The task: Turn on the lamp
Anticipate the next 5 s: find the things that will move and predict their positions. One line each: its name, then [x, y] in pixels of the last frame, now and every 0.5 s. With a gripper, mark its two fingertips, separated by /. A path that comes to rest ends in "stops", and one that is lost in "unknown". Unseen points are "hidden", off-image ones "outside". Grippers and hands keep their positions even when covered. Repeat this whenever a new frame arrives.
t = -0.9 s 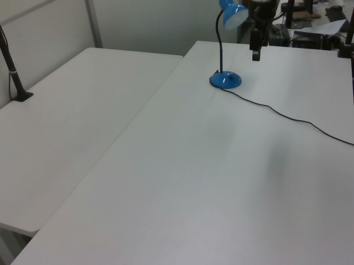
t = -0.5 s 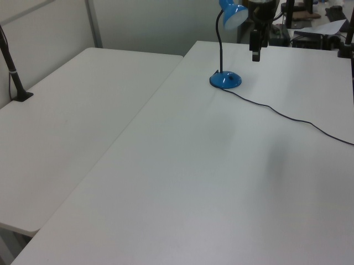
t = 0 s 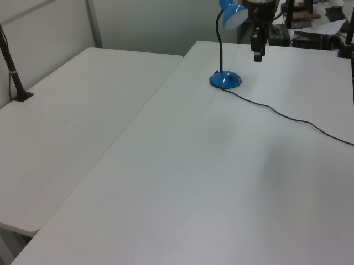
gripper: [262, 55]/[259, 60] [256, 55]/[256, 55] [233, 61]/[233, 61] [225, 64]/[225, 64] [229, 69]/[228, 69] [233, 72]/[233, 72] [230, 74]/[230, 74] [229, 73]/[229, 73] [229, 72]/[229, 72] [230, 73]/[230, 73] [231, 75]/[231, 75]

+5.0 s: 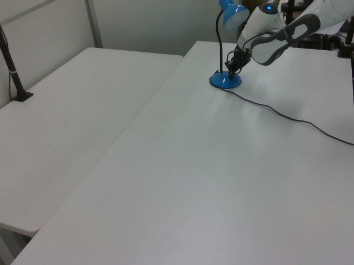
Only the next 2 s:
gripper: [231, 75]/[231, 75] [230, 75]/[230, 75] [229, 74]/[229, 74] [223, 74]/[223, 75] [249, 68]/[248, 69]

